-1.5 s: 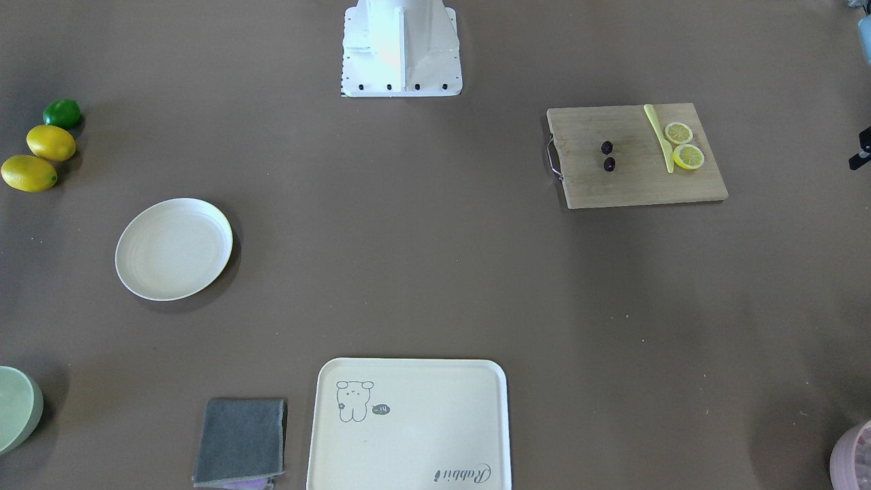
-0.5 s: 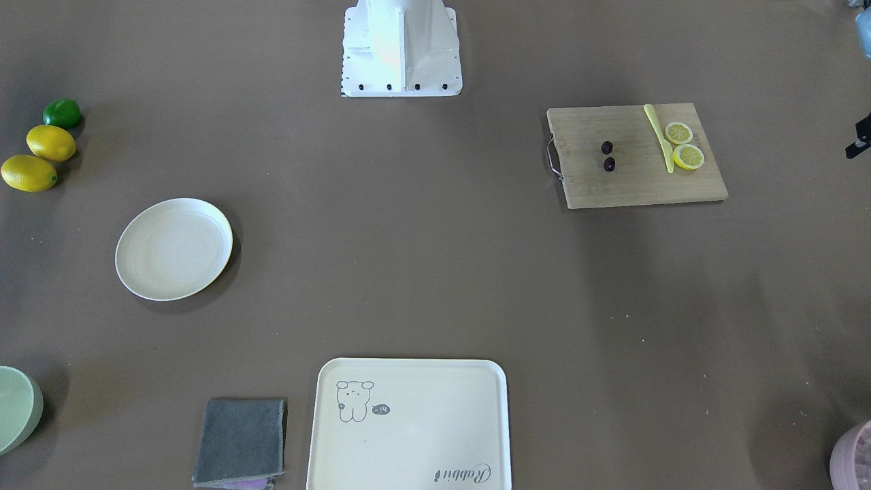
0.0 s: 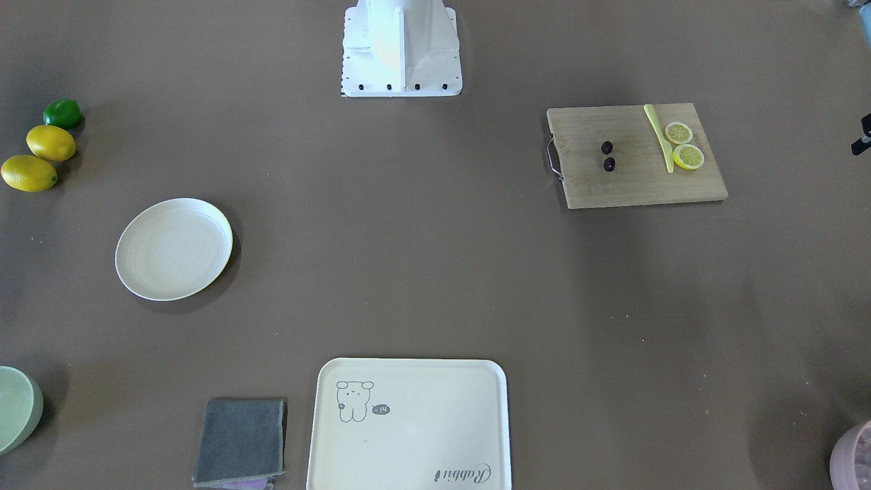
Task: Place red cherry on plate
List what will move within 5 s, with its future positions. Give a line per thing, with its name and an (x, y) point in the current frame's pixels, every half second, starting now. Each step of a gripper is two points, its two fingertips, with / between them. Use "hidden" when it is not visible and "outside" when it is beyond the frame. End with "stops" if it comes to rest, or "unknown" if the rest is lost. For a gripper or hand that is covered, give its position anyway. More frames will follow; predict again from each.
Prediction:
white round plate: (174, 249) (174, 249) (174, 249) (174, 249) (174, 249) (174, 249) (174, 249) (174, 249) (185, 252) (202, 256) (236, 253)
robot's left gripper: outside/(858, 151) outside/(856, 144) outside/(858, 141) outside/(860, 141) outside/(859, 141) outside/(858, 141) outside/(847, 145) outside/(841, 147) outside/(840, 148) outside/(839, 148) (870, 151)/(823, 142)
robot's right gripper: outside outside outside outside outside outside outside (82, 237)/(34, 262) (131, 259)/(88, 278) (148, 266)/(141, 269) (207, 264)/(204, 265)

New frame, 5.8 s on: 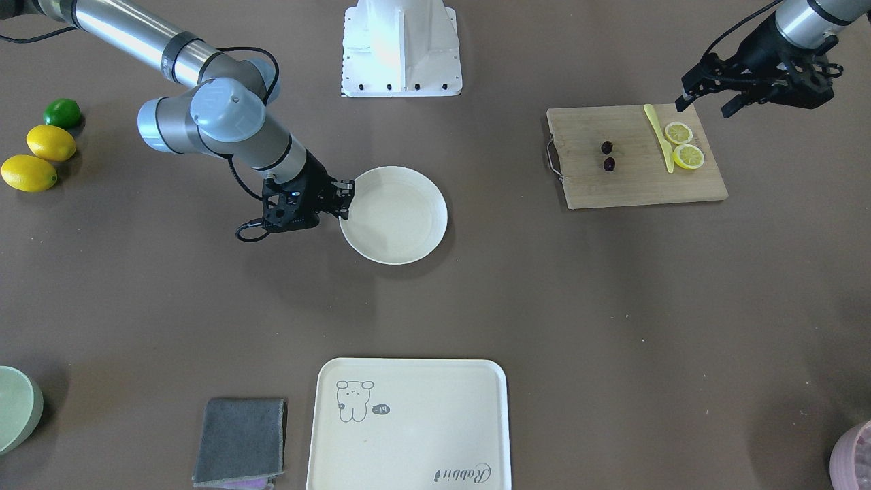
pair of dark red cherries: (608, 155) (608, 155) (608, 155) (608, 155) (608, 155) (608, 155) (595, 156) (554, 162) (514, 169) (476, 177) (439, 187)
robot's left gripper: (708, 120)/(665, 115) (660, 138)/(621, 136) (643, 147)/(605, 144) (633, 152)/(597, 148) (626, 153)/(593, 149) (620, 154)/(598, 152) (611, 153)/(605, 153) (602, 149)/(597, 149) (537, 159)/(532, 158) (467, 176)/(462, 176) (428, 183)/(423, 182)
robot's right gripper: (351, 212)/(349, 212) (358, 207)/(355, 207) (355, 205)/(353, 205) (353, 209)/(347, 210) (339, 211)/(301, 216) (309, 216)/(265, 221) (301, 218)/(257, 223) (287, 222)/(243, 228) (201, 235)/(154, 243) (121, 236)/(73, 247) (90, 235)/(40, 246)

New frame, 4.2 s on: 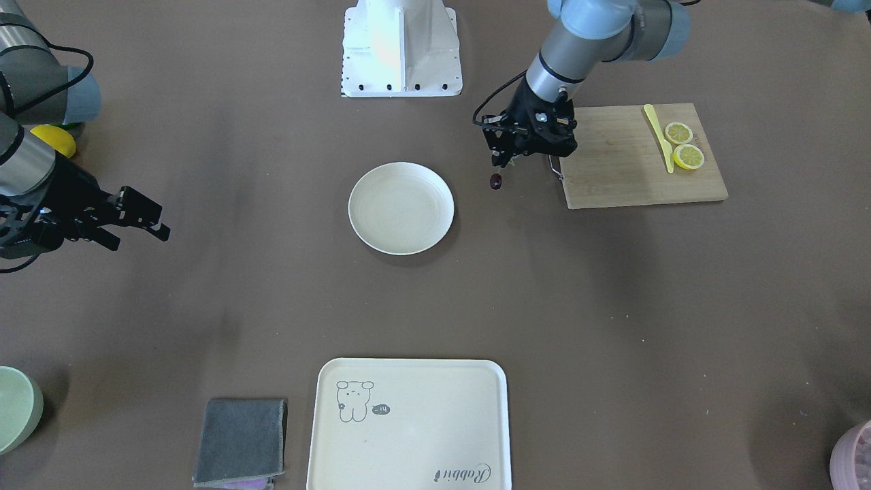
pair of dark red cherries: (497, 171) (461, 182) (425, 192) (398, 199) stops
robot's left gripper: (501, 165)/(496, 164) (451, 180)/(446, 179) (418, 184)/(413, 183) (402, 192)/(397, 191) (416, 195)/(384, 190) (504, 189)/(456, 183) (664, 194)/(610, 183) (838, 174)/(782, 161) outside/(829, 154) outside/(845, 152) outside/(847, 147)
robot's right gripper: (167, 236)/(120, 246) (102, 235)/(53, 246) (82, 235)/(33, 245) (81, 234)/(31, 245) (80, 234)/(31, 245) (57, 238)/(5, 248) outside outside outside stops

